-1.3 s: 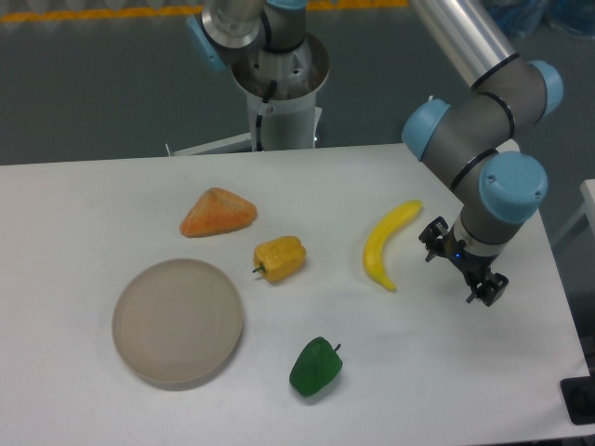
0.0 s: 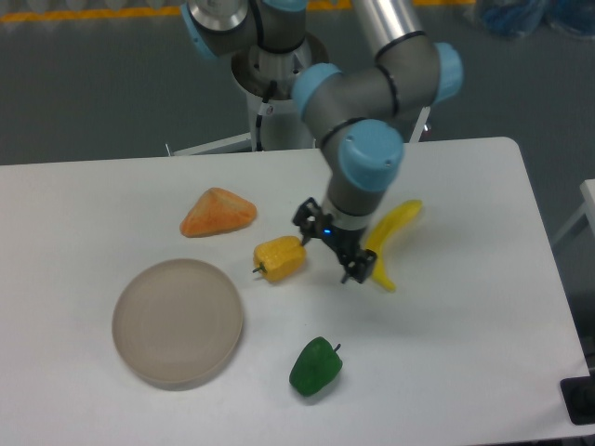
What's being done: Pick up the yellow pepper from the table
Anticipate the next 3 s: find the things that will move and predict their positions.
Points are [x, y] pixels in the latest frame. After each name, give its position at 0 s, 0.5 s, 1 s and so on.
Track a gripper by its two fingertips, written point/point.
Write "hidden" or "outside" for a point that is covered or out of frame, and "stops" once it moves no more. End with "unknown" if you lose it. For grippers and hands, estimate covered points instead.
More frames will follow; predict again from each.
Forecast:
yellow pepper: [280, 258] [280, 258] [280, 258] [275, 264] [304, 268] [347, 271] [402, 274]
gripper: [336, 275]/[299, 241] [322, 266]/[284, 235] [309, 266]/[274, 236] [293, 272]/[269, 251] [306, 272]/[295, 263] [370, 270]/[359, 260] [424, 277]/[415, 267]

